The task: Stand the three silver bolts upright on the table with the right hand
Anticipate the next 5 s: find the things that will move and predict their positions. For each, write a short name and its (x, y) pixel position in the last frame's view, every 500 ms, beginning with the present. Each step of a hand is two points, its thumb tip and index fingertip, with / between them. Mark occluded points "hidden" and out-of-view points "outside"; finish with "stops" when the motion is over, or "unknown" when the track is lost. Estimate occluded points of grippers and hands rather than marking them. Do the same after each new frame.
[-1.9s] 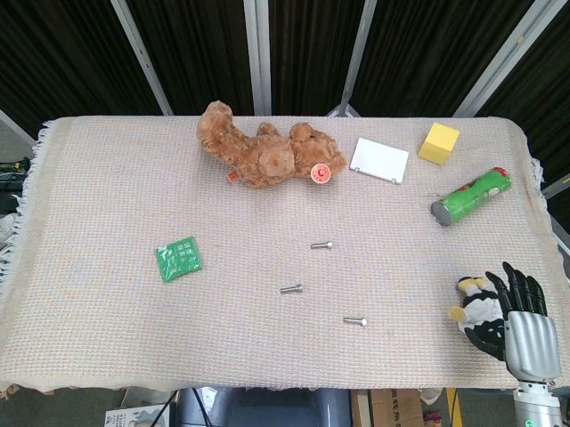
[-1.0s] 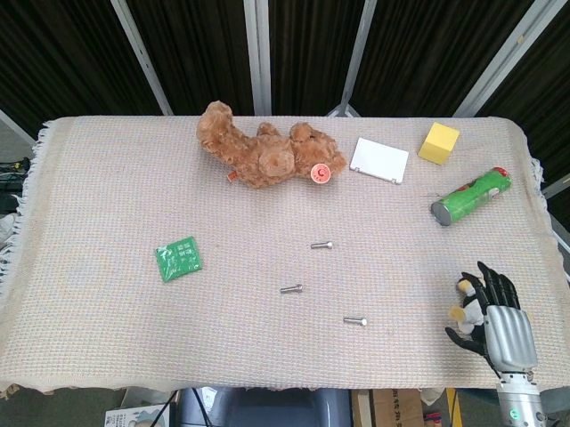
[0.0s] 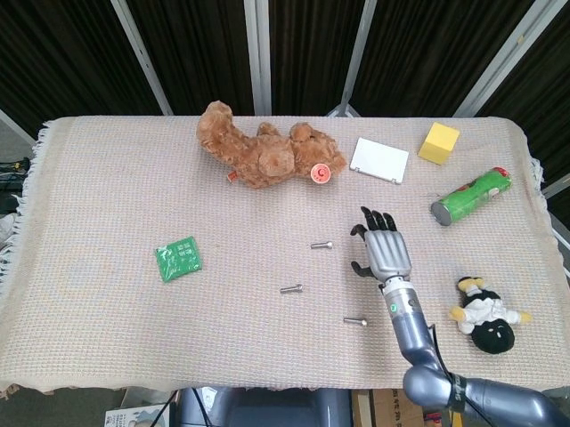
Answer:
right robot hand: (353, 263)/(352, 234) (338, 253)/(338, 227) (323, 250)/(324, 231) (317, 252)/(318, 236) (315, 251)/(316, 239) (314, 249)/(316, 241) (313, 251)/(315, 244) (315, 250)/(317, 244) (313, 248)/(314, 243) (309, 244)/(311, 238) (309, 243)/(311, 237)

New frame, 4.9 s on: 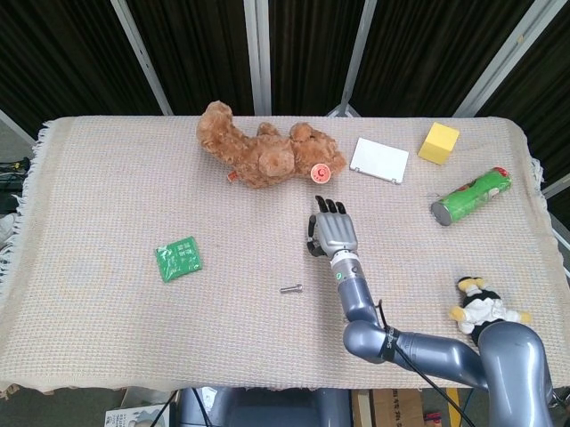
right robot hand: (309, 243)/(311, 237) (309, 244)/(311, 238) (311, 244)/(313, 238) (312, 244)/(314, 238) (313, 245)/(313, 235) (312, 252)/(308, 232) (307, 276)/(300, 247) (294, 311)/(285, 278) (289, 310)/(282, 286) (284, 301)/(280, 285) (284, 295)/(283, 286)

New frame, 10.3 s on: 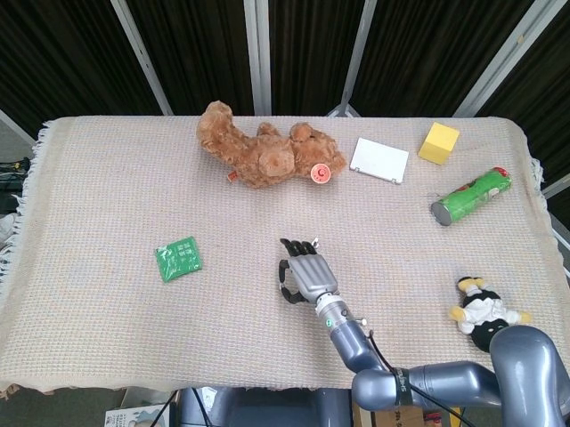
right robot hand: (283, 288)/(282, 282) (284, 289)/(283, 281) (289, 290)/(285, 274) (316, 299)/(308, 270) (338, 321)/(330, 286) (346, 327)/(340, 298) (347, 326)/(344, 307) (350, 324)/(348, 308) (350, 328)/(348, 311) stops

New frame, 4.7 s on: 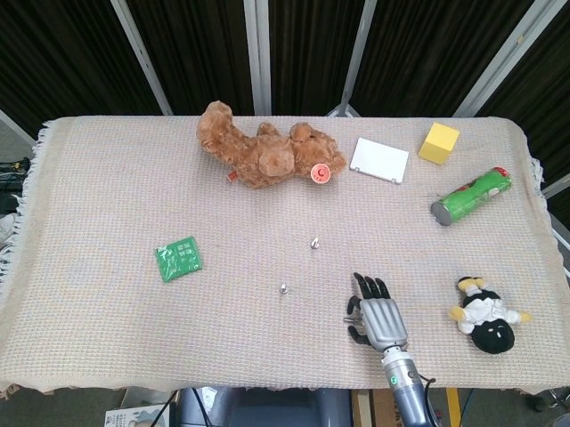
silver bolt: (355, 321) (355, 321) (355, 321) (355, 322) (354, 322) (350, 322) (345, 319) (340, 318) (339, 317) (339, 313) (339, 309)
right robot hand: (350, 327)/(349, 314) (348, 326)/(348, 316) (347, 324)/(348, 318) (346, 325)/(348, 318) (346, 324)/(346, 318) (342, 324)/(343, 318) (339, 321)/(341, 315) (337, 319)/(338, 313) (337, 318)/(338, 312) (336, 315)/(337, 308) (336, 312)/(337, 305)

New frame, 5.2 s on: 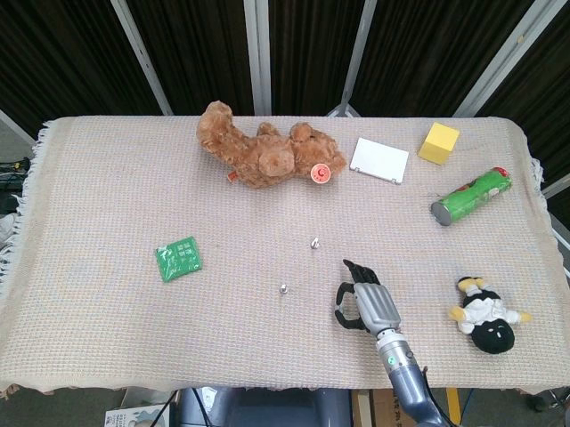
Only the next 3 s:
right robot hand: (337, 310)/(338, 304) (337, 310)/(338, 303) (337, 310)/(338, 303) (338, 310)/(339, 304) (339, 312)/(338, 302) (347, 315)/(344, 294) (373, 308)/(371, 265)

